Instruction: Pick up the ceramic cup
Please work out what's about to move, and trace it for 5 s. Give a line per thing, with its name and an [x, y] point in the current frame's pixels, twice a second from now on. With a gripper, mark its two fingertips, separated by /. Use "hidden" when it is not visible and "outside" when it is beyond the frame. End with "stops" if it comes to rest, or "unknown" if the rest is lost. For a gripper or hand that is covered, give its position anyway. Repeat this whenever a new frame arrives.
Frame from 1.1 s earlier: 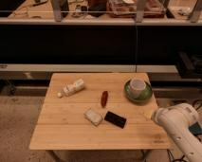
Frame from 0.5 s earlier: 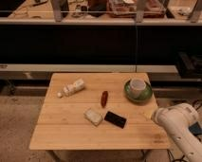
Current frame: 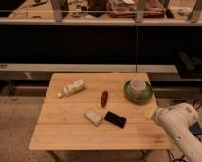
robot's right gripper: [166, 122]/[145, 115] [166, 122]/[145, 115] [167, 122]/[145, 114] [164, 110]/[143, 102] [159, 101]/[139, 94] [155, 93]/[137, 87] [153, 90]/[135, 83] [153, 88]/[136, 81] [153, 89]/[136, 82] [148, 91]/[138, 87] [141, 89]/[140, 88]

